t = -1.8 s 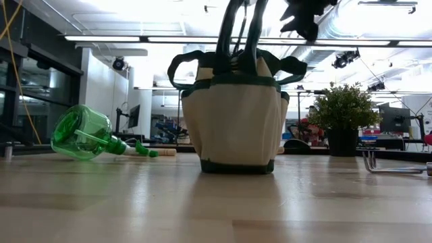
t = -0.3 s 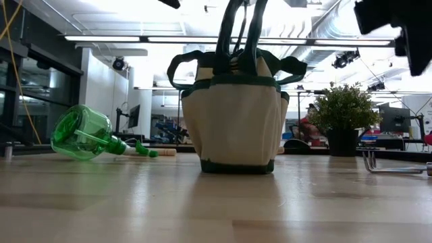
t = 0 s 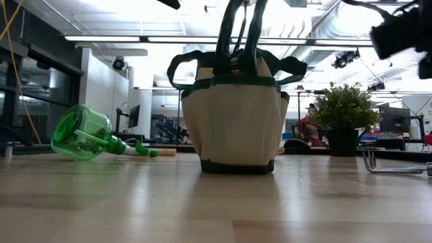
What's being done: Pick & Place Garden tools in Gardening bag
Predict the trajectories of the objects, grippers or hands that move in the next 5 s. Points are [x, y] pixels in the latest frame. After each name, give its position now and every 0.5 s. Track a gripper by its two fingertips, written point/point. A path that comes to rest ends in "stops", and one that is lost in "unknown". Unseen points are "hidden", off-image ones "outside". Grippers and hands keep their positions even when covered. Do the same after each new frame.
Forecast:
hand rake with wooden handle: [428, 168] [428, 168] [428, 168] [415, 166] [403, 165] [393, 163] [394, 163] [394, 163] [396, 163] [406, 154] [406, 69]
robot's left gripper: [181, 10]/outside [181, 10]/outside [180, 12]/[192, 0] [172, 8]/outside [169, 7]/outside [169, 7]/outside [170, 7]/outside [169, 7]/outside [169, 7]/outside [171, 5]/outside outside
robot's right gripper: outside outside outside outside outside outside [423, 141]/outside [399, 165]/[424, 168] [418, 176]/[429, 176] outside outside

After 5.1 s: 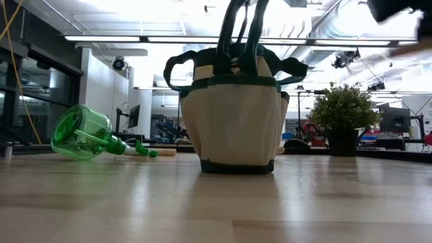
hand rake with wooden handle: [405, 50] [351, 1] [328, 3] [306, 4] [302, 3] [300, 4] [299, 4] [287, 2] [278, 1] hidden hidden
robot's left gripper: outside outside outside outside outside/[270, 13] [269, 5]/[268, 12] [263, 15]/[262, 18] [262, 16]/[262, 18] [261, 13]/[261, 15] [262, 8]/[264, 8] outside
robot's right gripper: outside outside/[387, 5] [344, 4]/[343, 11] [325, 6]/[325, 13] [322, 4]/[321, 11] [322, 2]/[322, 9] [321, 1]/[320, 7] outside/[321, 7] outside/[327, 3] outside outside

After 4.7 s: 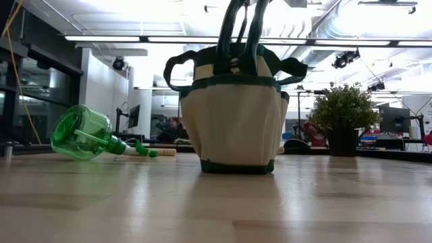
hand rake with wooden handle: hidden hidden hidden hidden hidden hidden hidden hidden hidden [315, 10] [300, 25]

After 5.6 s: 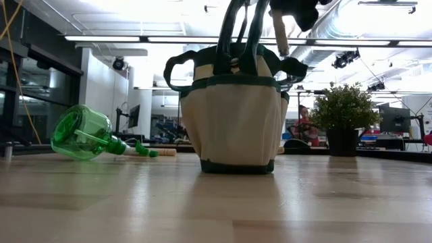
hand rake with wooden handle: [281, 43] [270, 54] [270, 57] hidden hidden hidden [281, 84] [283, 88] stops
robot's right gripper: [270, 8]/[269, 12] [260, 17]/[260, 21] [258, 20]/[257, 24] [251, 26]/[251, 30] [250, 44]/[250, 48] [247, 54]/[248, 58] [256, 45]/[256, 52] [278, 26]/[277, 31] [326, 47]/[326, 47] [332, 41]/[329, 44] [313, 69]/[309, 80]

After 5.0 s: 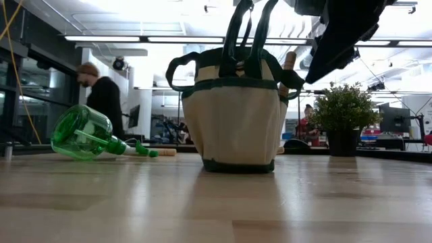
robot's left gripper: outside outside outside outside outside [143, 0]/outside [155, 31]/[166, 31] [165, 70]/[171, 72] [167, 118]/[168, 117] [164, 137]/[161, 137] [170, 147]/[165, 148]
robot's right gripper: [313, 69]/[309, 80] [330, 58]/[324, 74] [319, 54]/[316, 68] [300, 66]/[300, 76] [294, 65]/[294, 75] [299, 61]/[299, 73] [334, 55]/[332, 66] [336, 36]/[335, 46] [329, 37]/[331, 46] [338, 46]/[340, 53] [338, 46]/[340, 53]

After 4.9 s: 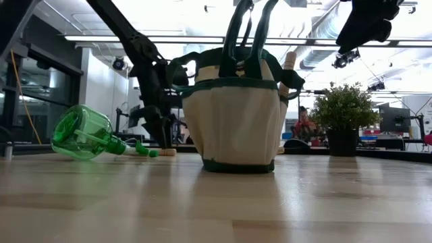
trowel with wooden handle: [146, 152] [146, 152] [146, 152] [145, 151] [151, 120] [164, 63] [176, 26] [176, 25] [172, 30] [178, 41] [181, 49]
robot's left gripper: [171, 145]/[166, 146] [174, 152]/[169, 154] [172, 154]/[171, 155] [171, 151]/[170, 151] [182, 113]/[182, 112] [192, 41]/[192, 38] outside outside outside [184, 3]/outside [188, 12]/[186, 8]

